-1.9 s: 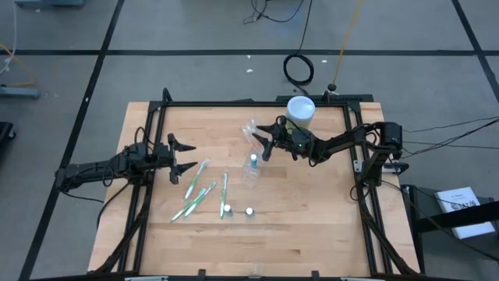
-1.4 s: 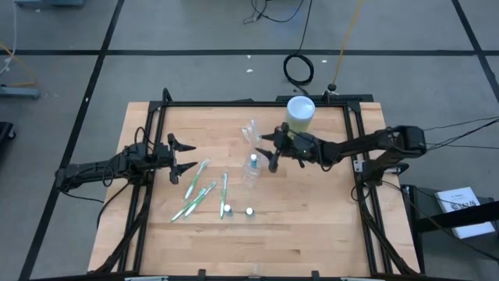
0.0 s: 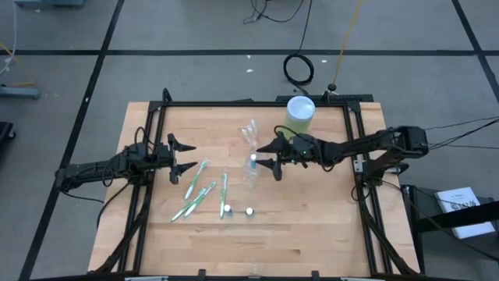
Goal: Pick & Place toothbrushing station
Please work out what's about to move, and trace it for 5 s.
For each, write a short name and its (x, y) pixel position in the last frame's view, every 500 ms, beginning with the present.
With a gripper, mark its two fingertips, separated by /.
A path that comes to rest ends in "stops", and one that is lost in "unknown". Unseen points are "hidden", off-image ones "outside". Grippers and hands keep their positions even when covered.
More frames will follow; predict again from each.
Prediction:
robot's right gripper: (255, 160)/(257, 151) (252, 148)/(256, 139) (267, 172)/(268, 164) (267, 158)/(270, 150) (266, 148)/(270, 140) (262, 144)/(266, 136) (260, 183)/(260, 173) (258, 211)/(257, 201) (252, 221)/(250, 210) (251, 218)/(248, 207) (250, 215)/(247, 205)

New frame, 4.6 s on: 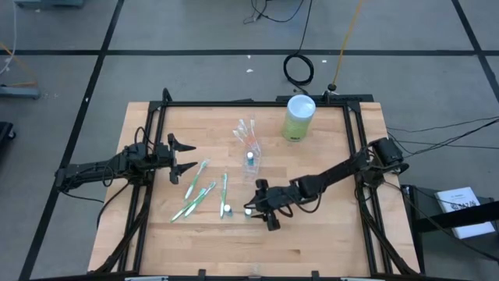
small toothpaste tube: (248, 213) (247, 212) (247, 212) (249, 212) (251, 211) (252, 211) (250, 200) (250, 165) (255, 152) (256, 152) (255, 157)
robot's right gripper: (251, 216)/(248, 206) (249, 215)/(246, 205) (248, 214)/(245, 205) (248, 213)/(245, 205) (248, 212)/(246, 206) (248, 211)/(246, 207) (246, 202)/(245, 198) (248, 167)/(248, 163) (254, 149)/(254, 146) (255, 151)/(255, 147) (252, 155)/(252, 151)

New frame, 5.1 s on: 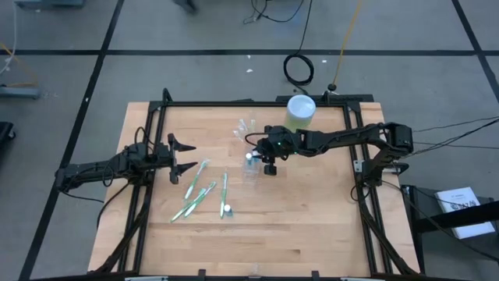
robot's left gripper: (197, 148)/(198, 163) (197, 148)/(198, 163) (197, 148)/(198, 163) (197, 148)/(198, 163) (197, 148)/(198, 163) (197, 148)/(198, 163) (197, 148)/(198, 163) (196, 147)/(197, 161) (197, 151)/(195, 163) (208, 176)/(205, 190) (228, 202)/(222, 217)
robot's right gripper: (253, 156)/(253, 152) (252, 156)/(252, 153) (252, 157)/(252, 154) (253, 158)/(254, 155) (253, 159)/(254, 153) (254, 156)/(254, 149) (272, 158)/(273, 152) (292, 155)/(292, 149) (296, 156)/(296, 150) stops

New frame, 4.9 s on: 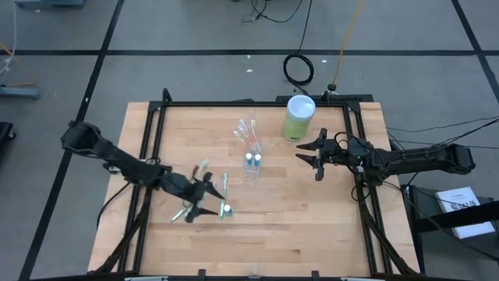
small toothpaste tube: (228, 210) (228, 210) (228, 210) (229, 210) (232, 208) (241, 173) (246, 144) (250, 149) (252, 153) stops
robot's left gripper: (225, 199)/(219, 214) (233, 205)/(227, 220) (232, 204)/(227, 215) (231, 206)/(229, 212) (235, 203)/(232, 210) (240, 167)/(240, 174) (245, 138)/(246, 144) (250, 141)/(251, 147) (252, 146)/(252, 152) (252, 149)/(252, 154) (252, 150)/(252, 156)

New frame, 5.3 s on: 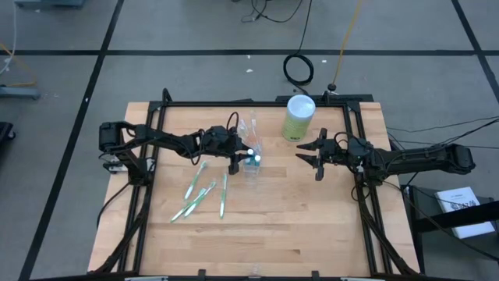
green toothbrush: (195, 180) (195, 180) (195, 180) (195, 180) (195, 180) (195, 180) (195, 180) (194, 179) (212, 176) (229, 174) (245, 170)
robot's left gripper: (252, 150)/(252, 156) (252, 148)/(252, 157) (247, 139)/(248, 149) (207, 151)/(213, 158) (200, 162)/(207, 168) (193, 167)/(201, 172) (193, 168)/(201, 172) (201, 169)/(201, 169) (220, 159)/(221, 160) (243, 160)/(243, 160) (257, 165)/(257, 166)

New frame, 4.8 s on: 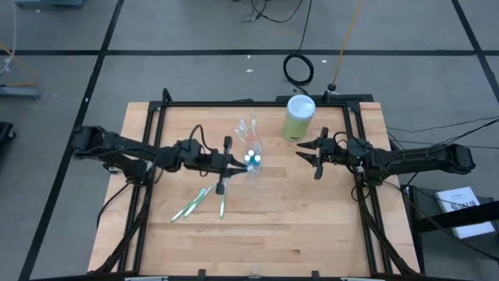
green toothbrush: (239, 173) (254, 166) stops
robot's left gripper: (251, 168)/(251, 168) (263, 161)/(263, 161) (265, 165)/(265, 165) (263, 162)/(263, 163) (262, 159)/(263, 161) (263, 159)/(264, 165) (260, 151)/(262, 166) (225, 157)/(230, 169) (209, 170)/(215, 180) (211, 182)/(216, 191) (210, 184)/(214, 189)

